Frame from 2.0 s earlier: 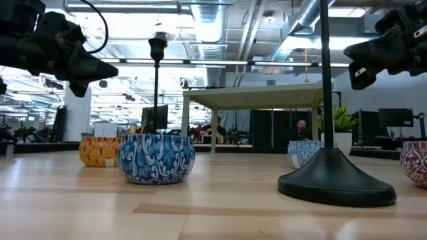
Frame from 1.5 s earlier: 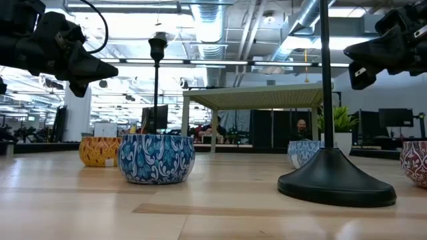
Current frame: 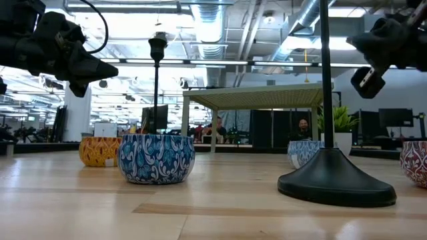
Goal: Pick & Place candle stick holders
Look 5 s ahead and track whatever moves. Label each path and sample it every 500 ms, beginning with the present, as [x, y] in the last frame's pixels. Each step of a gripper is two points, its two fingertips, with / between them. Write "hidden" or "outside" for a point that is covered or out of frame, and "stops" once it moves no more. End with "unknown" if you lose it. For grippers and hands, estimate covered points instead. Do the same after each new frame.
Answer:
left gripper: [118, 72]/[117, 69] [118, 72]/[117, 69] [118, 72]/[117, 69] [118, 71]/[117, 68] [119, 58]/[118, 55] [121, 4]/[119, 1] [160, 9]/[158, 7] outside outside outside outside

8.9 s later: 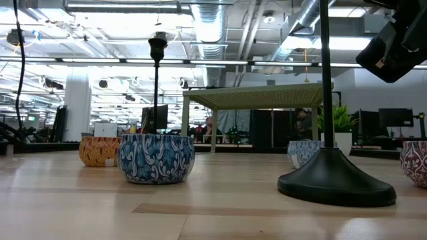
black candlestick holder: hidden hidden hidden hidden hidden hidden hidden [29, 28] [128, 28] [206, 19] [216, 23]
right gripper: outside outside outside [364, 2]/[364, 4] [364, 2]/[364, 5] [364, 3]/[364, 6] [354, 1]/[348, 17] [340, 0]/[330, 17] outside outside outside

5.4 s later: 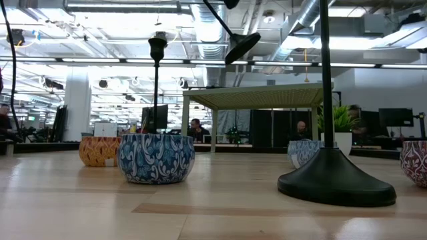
black candlestick holder: [225, 25] [231, 23] [241, 18] [252, 10] [235, 21] [223, 47] [221, 60] [221, 65] stops
right gripper: outside outside [197, 0]/[195, 0] outside outside [218, 43]/[217, 45] [216, 58]/[215, 60] [215, 66]/[215, 67] [215, 66]/[213, 69] [214, 67]/[212, 70] [225, 67]/[213, 70]

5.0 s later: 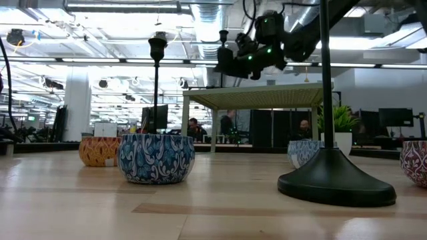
black candlestick holder: [331, 103] [331, 103] [331, 103] [331, 103] [331, 103] [331, 103] [315, 87] [288, 61] [262, 35] [239, 36] [223, 47]
right gripper: [225, 67]/[213, 70] [248, 37]/[237, 33] outside [386, 35]/[380, 51] [358, 34]/[345, 58] [324, 32]/[303, 68] [298, 27]/[278, 59] [277, 19]/[266, 37] [256, 10]/[255, 16] [231, 24]/[231, 27] [214, 42]/[214, 45]

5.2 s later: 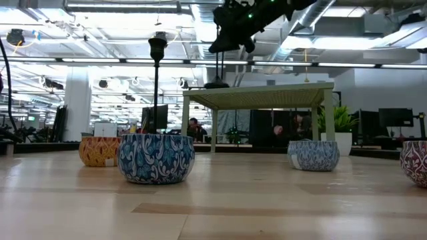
black candlestick holder: [218, 51] [232, 51] [243, 62] [247, 66] [247, 69] stops
right gripper: [209, 49]/[210, 51] [223, 49]/[224, 51] [236, 59]/[237, 61] [240, 64]/[241, 66] [240, 68]/[240, 70] [240, 70]/[240, 72] [239, 67]/[243, 71] [262, 40]/[266, 47] [268, 13]/[267, 29] [213, 23]/[218, 44] [162, 59]/[176, 74]

